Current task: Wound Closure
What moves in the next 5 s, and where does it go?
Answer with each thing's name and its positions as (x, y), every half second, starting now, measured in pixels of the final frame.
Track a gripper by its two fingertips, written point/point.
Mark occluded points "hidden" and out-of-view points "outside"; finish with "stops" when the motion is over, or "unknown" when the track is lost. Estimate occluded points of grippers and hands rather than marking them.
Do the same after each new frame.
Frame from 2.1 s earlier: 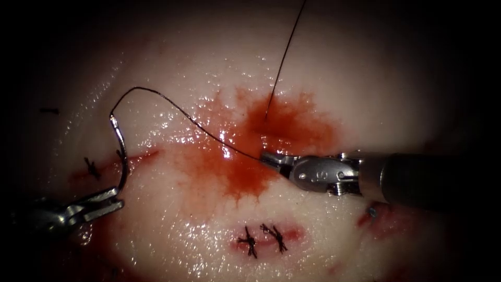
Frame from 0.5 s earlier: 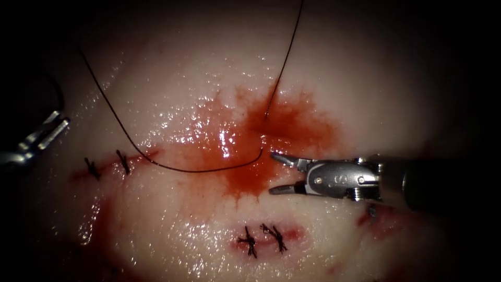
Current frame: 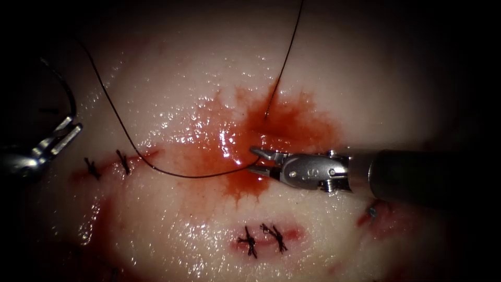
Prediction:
curved suture needle: (66, 89) (95, 98) (114, 106) (96, 96) (79, 86) (74, 82) (88, 84) hidden hidden hidden hidden
black suture thread: (186, 110) (190, 124) (203, 154) (199, 152) (196, 151) (195, 153) (195, 161) (197, 162) (199, 161) (200, 161) (202, 158)
left gripper: (73, 118)/(81, 126) (100, 127)/(110, 136) (120, 133)/(128, 142) (104, 122)/(112, 130) (88, 111)/(96, 118) (85, 106)/(92, 113) (100, 110)/(108, 117) outside outside outside outside
right gripper: (250, 149)/(248, 168) (250, 193)/(249, 199) outside outside outside (258, 179)/(257, 199) (262, 254)/(261, 263) (285, 247)/(284, 263) (312, 221)/(312, 248) (339, 194)/(340, 232) (311, 171)/(313, 209)

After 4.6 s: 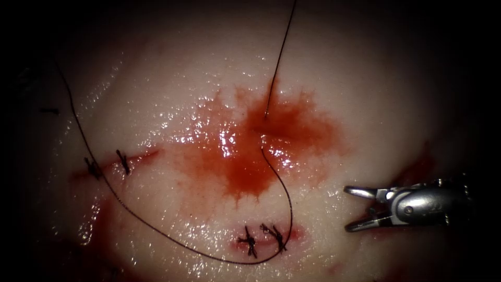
curved suture needle: hidden hidden (60, 64) (80, 72) (94, 77) (104, 79) (111, 81) stops
left gripper: outside outside (75, 82)/(81, 88) (93, 90)/(99, 97) (107, 97)/(113, 103) (117, 101)/(123, 107) (125, 104)/(131, 111) (126, 105)/(132, 112) stops
right gripper: (344, 189)/(345, 229) (303, 167)/(304, 203) (268, 149)/(270, 178) (263, 151)/(263, 157) (270, 172)/(272, 185) (278, 198)/(283, 224) (284, 203)/(292, 239) (276, 141)/(282, 175) (256, 147)/(262, 173) (263, 169)/(264, 176) (276, 233)/(277, 243)

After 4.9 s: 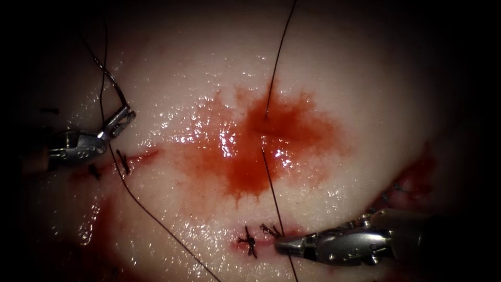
black suture thread: (202, 152) (202, 152) (202, 152) (202, 152) (203, 152) (202, 153) (198, 156) (214, 160) (221, 162) (222, 169) (224, 168)
right gripper: (276, 242)/(276, 249) (278, 198)/(282, 220) (276, 158)/(282, 192) (259, 143)/(264, 171) (265, 177)/(267, 191) (282, 220)/(283, 226) outside (271, 173)/(282, 206) (262, 153)/(266, 168) (266, 190)/(266, 197) (286, 171)/(294, 197)

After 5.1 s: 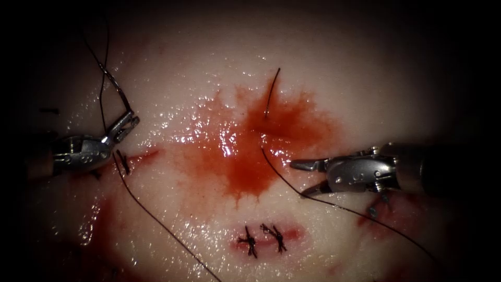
curved suture needle: (118, 88) (118, 89) (118, 89) (118, 89) (121, 85) (125, 79) (129, 73) (150, 58) (163, 50) stops
left gripper: (132, 112)/(139, 119) (132, 113)/(139, 120) (132, 114)/(138, 121) (131, 114)/(137, 121) (134, 108)/(140, 115) (138, 101)/(144, 109) (142, 95)/(147, 103) (154, 61)/(168, 85) (177, 58)/(195, 92) (216, 98)/(232, 138) (255, 138)/(269, 183)
right gripper: (290, 164)/(301, 194) (293, 98)/(285, 127) (292, 82)/(281, 98) (276, 86)/(271, 93) (269, 88)/(266, 94) (266, 90)/(264, 95) (262, 92)/(261, 96) (287, 76)/(289, 97) (310, 67)/(313, 98) (332, 66)/(333, 97) (354, 64)/(354, 97)

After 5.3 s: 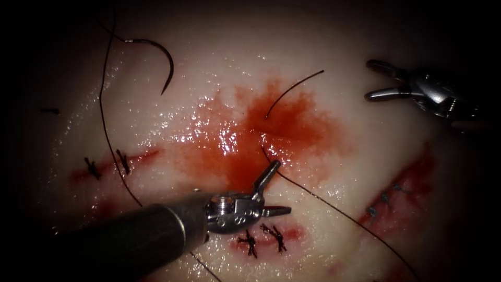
black suture thread: (218, 162) (218, 162) (218, 162) (218, 162) (219, 164) (216, 164) (211, 164) (208, 164) stops
left gripper: (279, 162)/(290, 210) (323, 190)/(327, 227) (364, 213)/(361, 242) (386, 218)/(380, 245) (396, 236)/(395, 240) (380, 240)/(380, 245) (343, 218)/(342, 224) (320, 215)/(319, 222) (296, 212)/(295, 219) (290, 211)/(289, 218) (284, 209)/(283, 216)
right gripper: (367, 63)/(366, 96) (360, 68)/(359, 101) (354, 72)/(353, 105) (351, 74)/(349, 106) (348, 76)/(347, 109) (344, 81)/(344, 115) (316, 140)/(326, 176) (281, 147)/(291, 184) (249, 157)/(261, 194) (231, 168)/(238, 191) (213, 178)/(215, 188)

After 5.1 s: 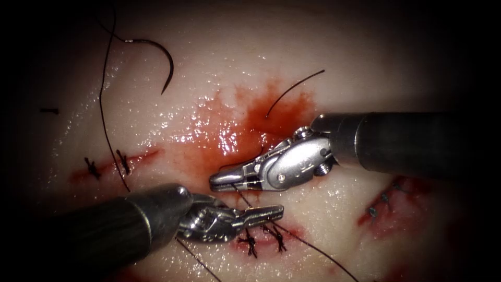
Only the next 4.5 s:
black suture thread: (205, 164) (204, 161) (198, 155) (193, 152) (193, 152) (192, 154) (183, 158) (183, 155) (183, 152) (188, 146)
left gripper: (283, 208)/(282, 216) (256, 184)/(265, 225) (261, 179)/(271, 217) (282, 197)/(285, 229) (285, 210)/(287, 235) (264, 224)/(265, 229) (158, 202)/(162, 208) (134, 188)/(138, 194) (132, 185)/(135, 192) (147, 166)/(150, 173)
right gripper: (210, 180)/(211, 187) (200, 146)/(200, 154) (185, 112)/(185, 120) (177, 99)/(177, 106) (180, 99)/(180, 106) (192, 105)/(192, 112) (238, 129)/(238, 136) (260, 128)/(263, 162) (284, 111)/(290, 141) (248, 110)/(252, 123)

